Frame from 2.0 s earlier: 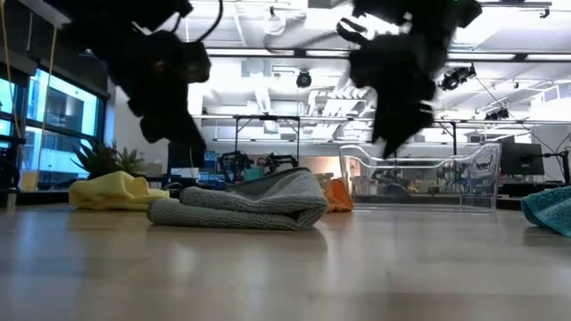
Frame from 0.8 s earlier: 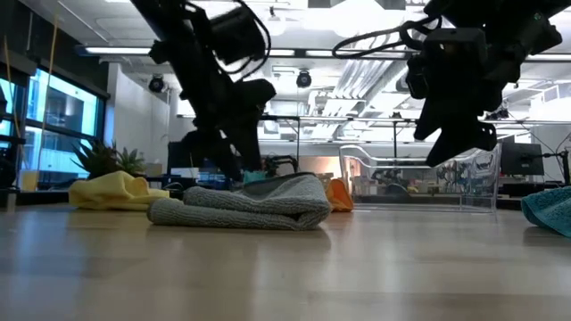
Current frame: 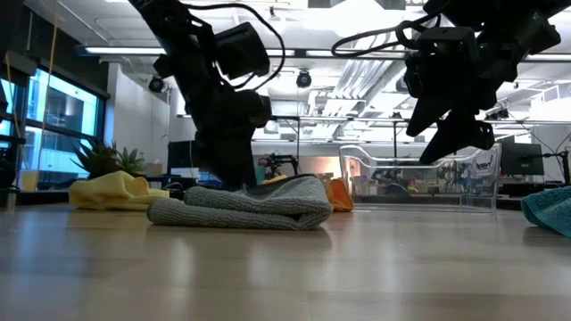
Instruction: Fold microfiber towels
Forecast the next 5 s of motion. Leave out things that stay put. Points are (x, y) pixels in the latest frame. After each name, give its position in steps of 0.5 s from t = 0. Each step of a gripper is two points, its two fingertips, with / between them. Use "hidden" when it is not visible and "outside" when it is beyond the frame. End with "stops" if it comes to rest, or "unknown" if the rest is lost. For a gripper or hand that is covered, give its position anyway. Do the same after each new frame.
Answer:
grey microfiber towel: (244, 204) (244, 204) (244, 204) (243, 204) (236, 196) (219, 202) (210, 206) stops
robot's left gripper: (243, 193)/(252, 187) (249, 194)/(246, 194) (248, 193)/(247, 193) (237, 194)/(237, 194) (208, 160)/(208, 160) (174, 180)/(174, 180) (169, 190)/(163, 188) (211, 121)/(211, 99) (224, 47)/(224, 6) (216, 29)/outside (218, 33)/outside
robot's right gripper: (408, 136)/(421, 161) (405, 137)/(419, 161) (403, 137)/(417, 160) (401, 137)/(416, 160) (402, 138)/(416, 161) (401, 137)/(416, 160) (397, 132)/(411, 156) (363, 90)/(378, 121) (291, 146)/(313, 174) (243, 192)/(270, 214) (254, 208)/(270, 219)

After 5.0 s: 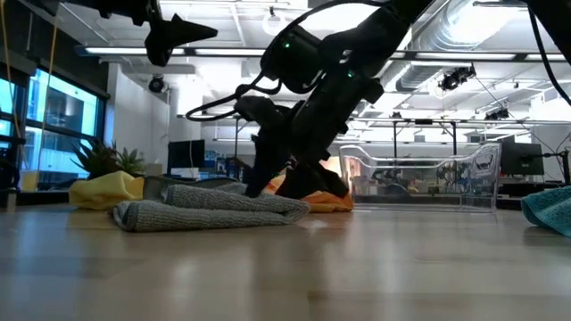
grey microfiber towel: (210, 206) (258, 186) (329, 136) (361, 121) (368, 138) (401, 169) (370, 166) (412, 189) (415, 192) stops
robot's left gripper: (218, 33)/outside (219, 40)/(222, 8) (220, 43)/(224, 13) (220, 41)/(225, 10) (220, 41)/(225, 11) (220, 41)/(225, 11) (220, 40)/(225, 10) (220, 40)/(225, 10) (220, 40)/(225, 10) (221, 40)/(225, 10) (223, 33)/outside
robot's right gripper: (254, 208)/(270, 219) (293, 175)/(293, 175) (330, 83)/(330, 83) (395, 62)/(395, 62) (384, 98)/(384, 98) (394, 136)/(394, 136) (363, 134)/(363, 134) (430, 171)/(430, 171) (436, 182)/(436, 182) (418, 162)/(438, 168) (377, 40)/(385, 63)

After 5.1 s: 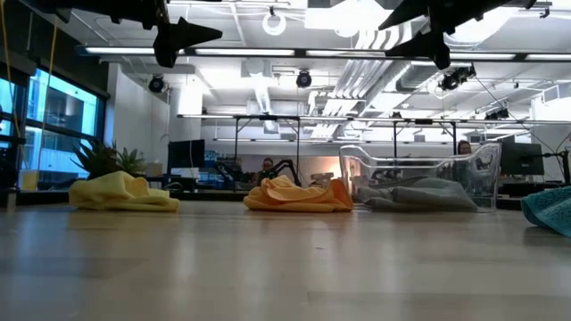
orange microfiber towel: (299, 196) (299, 196) (299, 196) (299, 196) (299, 196) (295, 180) (276, 158) (264, 147) (220, 161) (178, 178) (162, 185)
robot's left gripper: (222, 34)/(223, 1) (222, 34)/(222, 1) (235, 79)/(235, 66) (274, 163)/(260, 180) (277, 185)/(271, 192) (272, 136)/(272, 136) (241, 45)/(241, 45) (238, 22)/(238, 22) (133, 44)/(133, 44) (56, 90)/(56, 90) (24, 128)/(24, 128)
robot's right gripper: (377, 30)/(384, 54) (377, 26)/(383, 50) (377, 25)/(383, 50) (378, 29)/(385, 53) (379, 31)/(385, 55) (379, 32)/(386, 55) (379, 31)/(385, 55) (373, 33)/(378, 59) (349, 95)/(348, 114) (293, 133)/(297, 143) (263, 161)/(271, 178)

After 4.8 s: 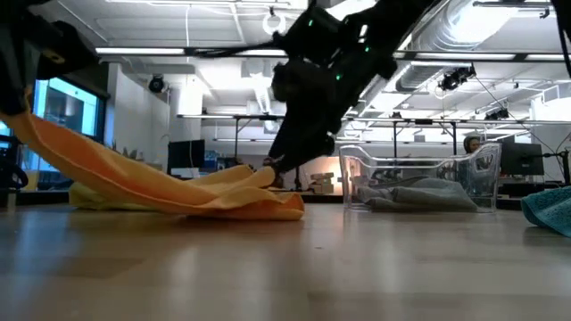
orange microfiber towel: (162, 185) (161, 186) (170, 165) (222, 134) (284, 106) (277, 107) (272, 100) (279, 107) (266, 143) (248, 176) (192, 218)
robot's left gripper: (22, 120)/(22, 120) (27, 129)/(27, 129) (35, 134)/(35, 134) (147, 60)/(147, 60) (182, 48)/(182, 48) (167, 26)/(167, 26) (188, 1)/(188, 1) (188, 19)/(188, 19) (130, 92)/(130, 92) (26, 174)/(26, 174) outside
robot's right gripper: (273, 157)/(281, 171) (256, 155)/(261, 167) (228, 88)/(228, 89) (307, 15)/(307, 15) (361, 1)/(361, 1) (379, 9)/(379, 9) outside (366, 28)/(366, 28) (398, 81)/(398, 81) (450, 117)/(450, 117) (476, 146)/(476, 146)

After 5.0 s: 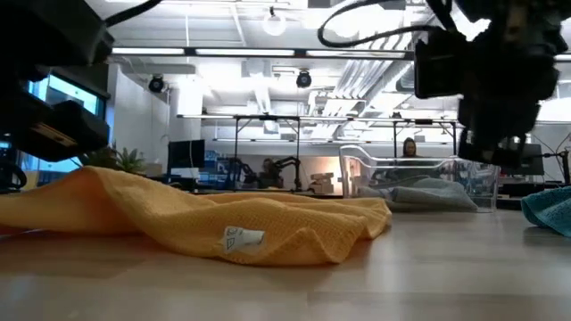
orange microfiber towel: (192, 218) (192, 218) (192, 218) (192, 218) (192, 218) (193, 218) (250, 200) (250, 209) (246, 216) (244, 220) (243, 222)
robot's right gripper: (476, 146)/(476, 146) (433, 89)/(427, 110) (455, 97)/(412, 133) (368, 179)/(327, 192) (317, 266)/(295, 250) (319, 265)/(318, 264) (469, 74)/(469, 74) (459, 118)/(459, 118) (427, 121)/(427, 121) (422, 119)/(422, 119) (413, 115)/(413, 115)

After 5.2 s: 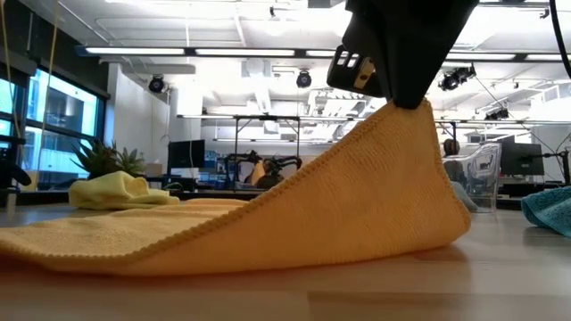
orange microfiber towel: (243, 223) (241, 224) (239, 225) (239, 225) (238, 193) (237, 140) (242, 145) (250, 165) (263, 188) (259, 193) (254, 194)
robot's left gripper: outside outside outside outside outside outside outside (107, 97)/(106, 97) (163, 127)/(163, 127) (169, 130)/(169, 130) (168, 130)/(168, 130)
robot's right gripper: (408, 112)/(408, 112) (402, 111)/(402, 111) (396, 108)/(396, 108) (396, 107)/(396, 107) (394, 106)/(394, 106) outside outside (407, 65)/(407, 65) (395, 139)/(395, 139) (397, 156)/(397, 156) (388, 159)/(388, 159)

